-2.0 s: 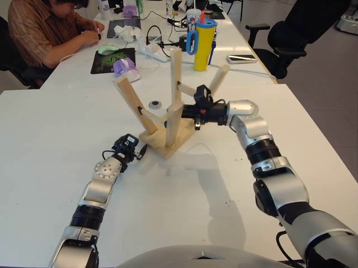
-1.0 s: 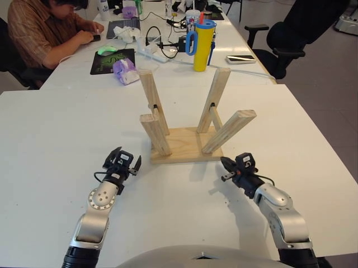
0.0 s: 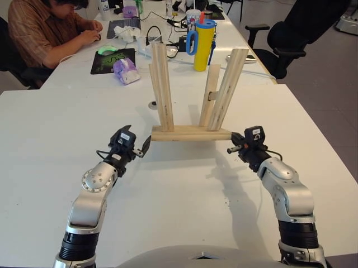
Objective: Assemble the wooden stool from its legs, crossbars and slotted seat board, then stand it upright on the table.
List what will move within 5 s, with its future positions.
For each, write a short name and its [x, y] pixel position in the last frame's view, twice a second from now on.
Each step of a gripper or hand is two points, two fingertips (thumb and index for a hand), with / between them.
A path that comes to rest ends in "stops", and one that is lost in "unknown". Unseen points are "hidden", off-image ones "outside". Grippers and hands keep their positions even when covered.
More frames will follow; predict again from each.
wooden stool: [194, 100] [187, 111] [185, 110] [185, 109] [192, 105] [199, 101] [189, 76] [124, 128] [119, 130] [129, 128] [151, 118]
left gripper: [131, 125]/[151, 135] [129, 121]/[148, 133] [136, 136]/[150, 150] [149, 126]/[160, 143] [157, 120]/[166, 131] [165, 114]/[171, 118] [114, 1]/[120, 0] [82, 97]/[89, 103] [0, 56]/[6, 63] [87, 164]/[91, 165] [109, 145]/[112, 146]
right gripper: [230, 135]/[232, 132] [231, 116]/[233, 114] [234, 115]/[236, 112] [243, 121]/[245, 118] [241, 123]/[243, 121] [238, 126]/[241, 123] [236, 128]/[239, 126] [184, 137]/[185, 135] [196, 143]/[197, 141] [193, 146]/[195, 143] [192, 138]/[194, 136]
hand on the left: [97, 33]/[100, 37] [96, 33]/[100, 38] [93, 32]/[97, 37] [86, 29]/[89, 33] [87, 32]/[90, 36] [87, 34]/[90, 38] outside [92, 33]/[96, 37] [85, 35]/[88, 39] [90, 35]/[93, 39] [89, 35]/[92, 39]
hand on the right: [97, 28]/[100, 32] [96, 28]/[99, 31] [90, 26]/[94, 27] [81, 28]/[86, 29] [83, 29]/[88, 31] [84, 31]/[89, 32] outside [89, 30]/[95, 32] [82, 31]/[87, 33] [87, 31]/[92, 33] [86, 31]/[91, 33]

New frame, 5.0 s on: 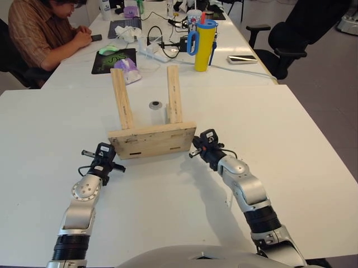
wooden stool: [151, 118] [155, 118] [159, 117] [165, 110] [161, 98] [152, 99] [134, 106] [134, 106] [134, 106] [131, 102] [130, 102]
left gripper: [109, 145]/[112, 146] [113, 146]/[117, 147] [112, 145]/[117, 146] [117, 135]/[121, 136] [114, 122]/[119, 123] [126, 87]/[132, 86] [105, 100]/[110, 99] [98, 131]/[112, 133] [110, 151]/[134, 147] [110, 137]/[127, 134] [114, 133]/[122, 132]
right gripper: [192, 138]/[194, 136] [198, 142]/[200, 140] [202, 148]/[204, 146] [202, 144]/[204, 141] [203, 121]/[205, 119] [182, 107]/[185, 104] [197, 123]/[199, 121] [164, 147]/[169, 143] [159, 155]/[172, 143] stops

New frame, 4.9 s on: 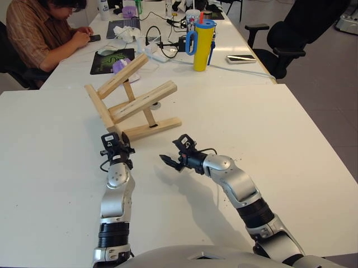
wooden stool: [129, 102] [134, 101] [140, 95] [144, 97] [152, 95] [167, 90] [187, 86] [201, 87] [206, 94] [211, 101] [210, 89]
left gripper: [114, 133]/[123, 131] [113, 130]/[118, 130] [111, 117]/[116, 117] [116, 118]/[121, 117] [122, 114]/[127, 114] [132, 103]/[137, 102] [157, 88]/[161, 85] [169, 89]/[175, 88] [164, 112]/[174, 119] [158, 135]/[173, 151] [187, 130]/[201, 140]
right gripper: [159, 155]/[172, 141] [160, 149]/[174, 137] [165, 144]/[180, 134] [183, 140]/[199, 132] [193, 133]/[203, 130] [187, 137]/[191, 135] [183, 148]/[187, 146] [187, 156]/[190, 154] [203, 161]/[205, 158] [218, 165]/[220, 162] [218, 136]/[221, 134]

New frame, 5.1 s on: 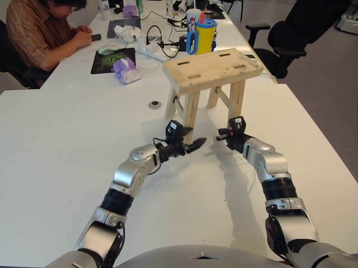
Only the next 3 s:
wooden stool: [210, 87] [205, 84] [200, 81] [194, 79] [187, 78] [181, 78] [177, 78]
left gripper: [193, 128]/[206, 138] [168, 114]/[185, 120] [144, 100]/[164, 102] [125, 90]/[147, 88] [130, 92]/[150, 92] stops
right gripper: [218, 130]/[222, 128] [219, 121]/[222, 119] [219, 112]/[223, 110] [221, 104]/[224, 103] [226, 104]/[229, 103] [220, 107]/[223, 106] [198, 117]/[201, 116]
hand on the left: [89, 34]/[92, 38] [89, 34]/[92, 38] [89, 34]/[93, 38] [90, 34]/[93, 38] [90, 34]/[93, 38] [94, 38]/[98, 40] [103, 49]/[108, 45]

